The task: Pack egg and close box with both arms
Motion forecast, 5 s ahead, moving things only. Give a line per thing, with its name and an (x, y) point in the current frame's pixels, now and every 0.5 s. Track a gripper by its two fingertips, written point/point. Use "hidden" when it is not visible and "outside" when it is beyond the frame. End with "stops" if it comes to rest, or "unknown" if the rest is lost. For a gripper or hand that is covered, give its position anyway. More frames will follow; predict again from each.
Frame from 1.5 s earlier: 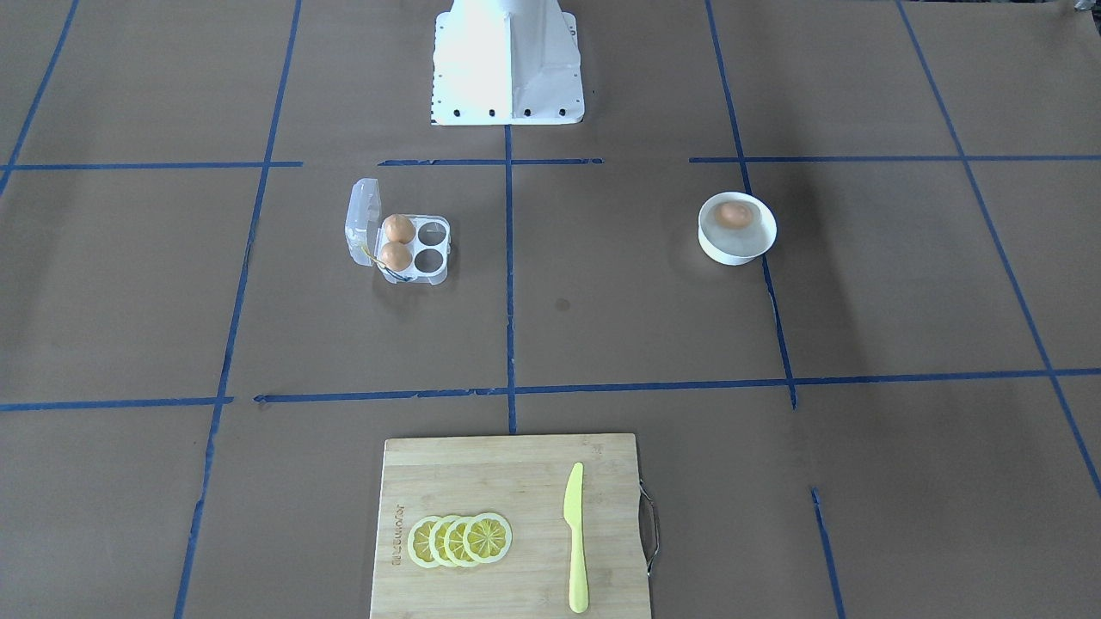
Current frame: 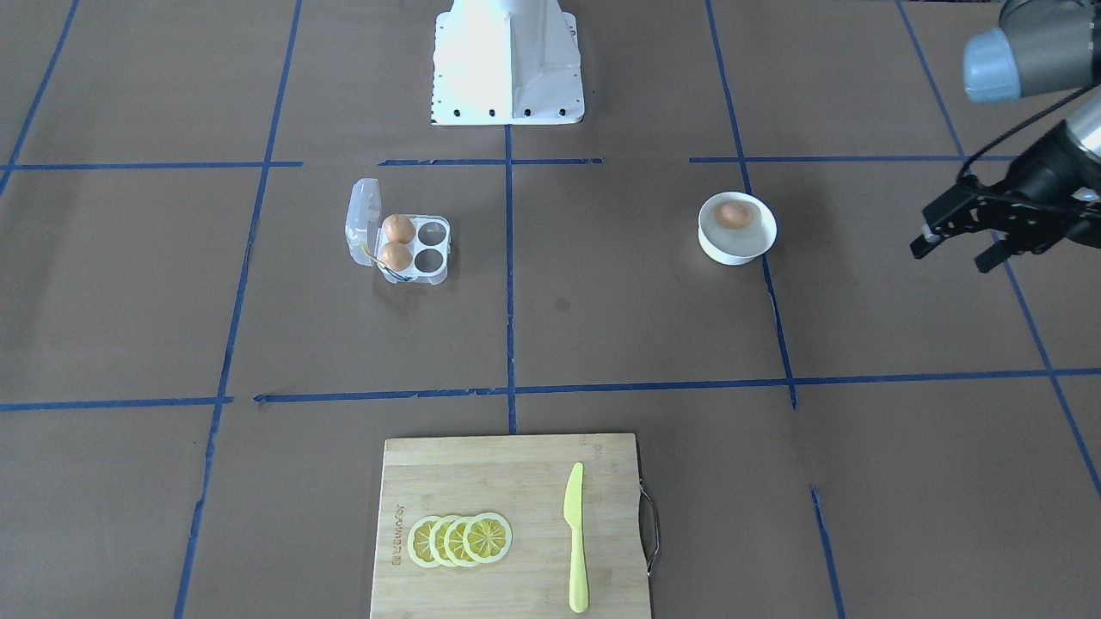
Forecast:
robot's left gripper: (982, 268)/(921, 254) (849, 223)/(796, 228) (789, 219)/(740, 231) (766, 222)/(717, 233) (759, 220)/(712, 230) (754, 214)/(709, 224) (754, 212)/(709, 222) (746, 211)/(705, 221) stops

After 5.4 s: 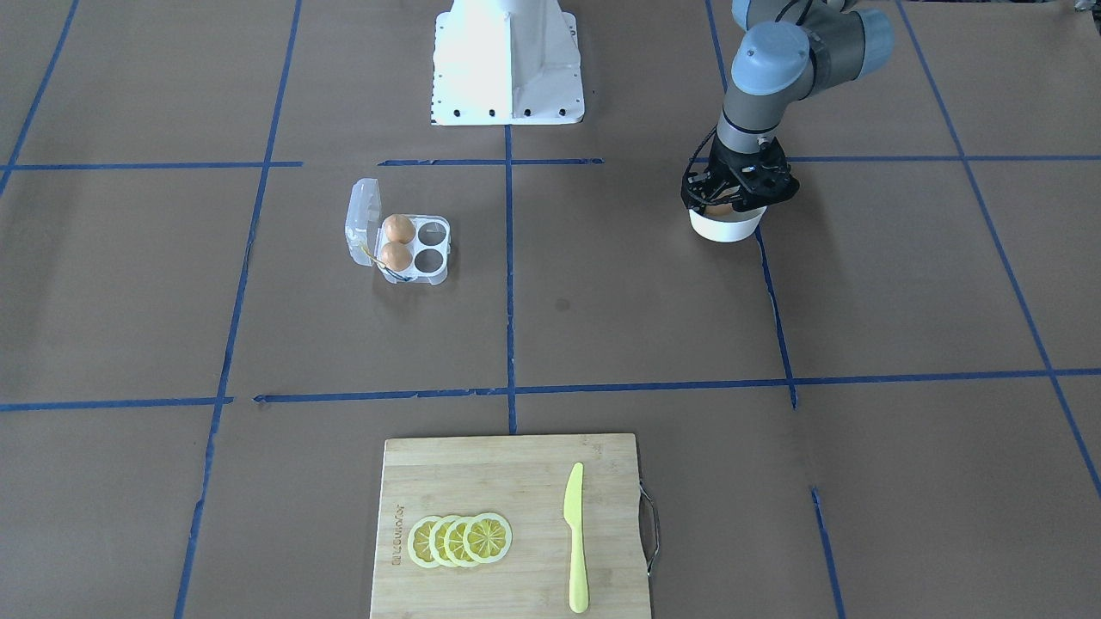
brown egg: (719, 208) (721, 207) (722, 207) (715, 210) (718, 215) (705, 219) (628, 216) (552, 212) (490, 212) (462, 218) (433, 224)
robot's left gripper: (738, 205)/(699, 216) (736, 207)/(702, 216) (739, 205)/(705, 215) (731, 206)/(696, 216) (739, 215)/(703, 227) (741, 223)/(704, 236) (696, 234)/(658, 247) (597, 234)/(562, 241) (485, 218)/(447, 222) (446, 227)/(408, 229) (441, 230)/(404, 231)

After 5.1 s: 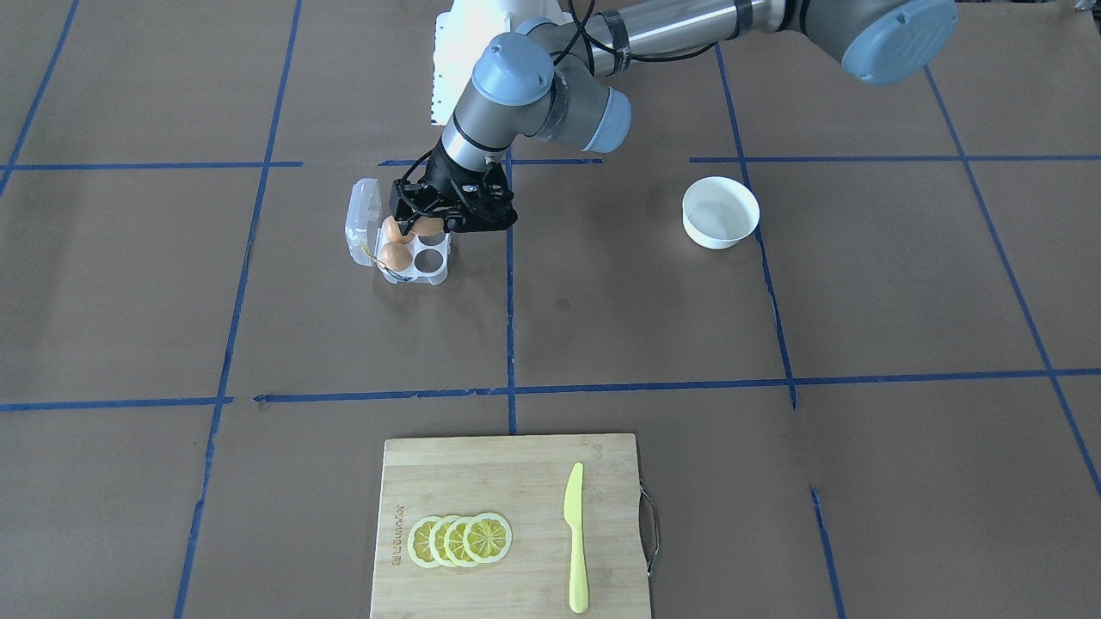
robot's left gripper: (443, 230)/(405, 231) (453, 224)/(399, 224) (463, 219)/(406, 217) (533, 230)/(473, 231) (651, 234)/(583, 236) (752, 241)/(682, 239) (903, 265)/(823, 258) (1014, 284)/(921, 273) (1029, 290)/(935, 279) (1031, 293)/(938, 282) (1037, 295)/(944, 285)
robot's right gripper: outside outside outside outside outside (57, 245)/(10, 248) (181, 237)/(181, 237) (258, 222)/(258, 222) (320, 214)/(320, 214) (362, 219)/(362, 219) (408, 211)/(408, 211)

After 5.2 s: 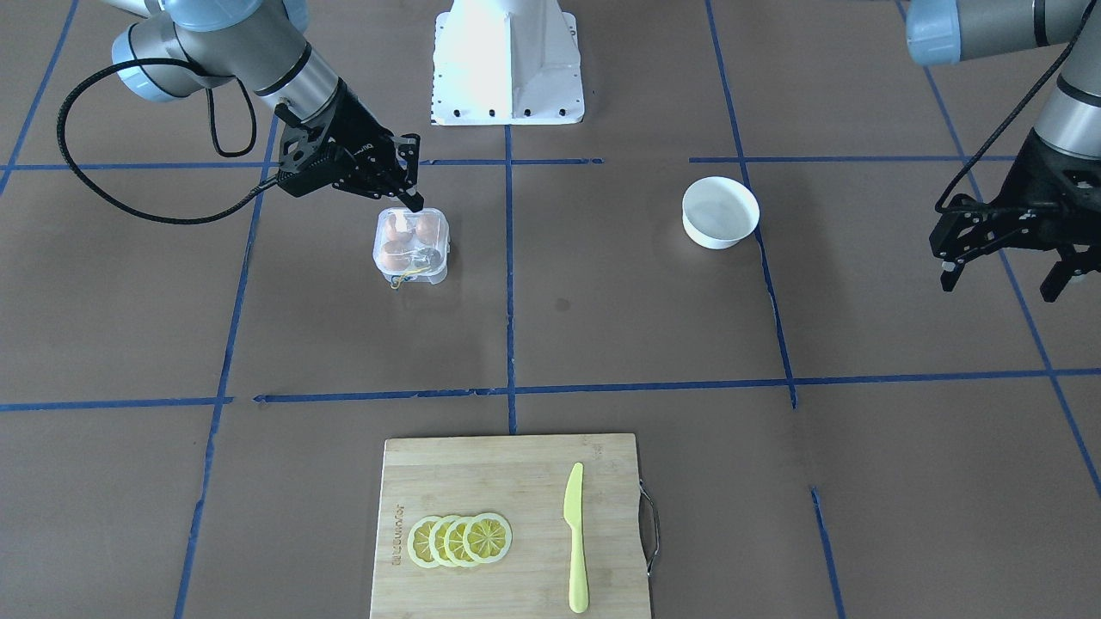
robot's left gripper: (1043, 297)/(950, 287) outside/(1026, 294) outside/(1099, 275) outside outside outside outside outside/(1092, 224) outside outside outside
robot's right gripper: (417, 207)/(417, 207) (392, 210)/(371, 215) (276, 236)/(207, 243) (58, 235)/outside outside outside outside outside outside outside outside

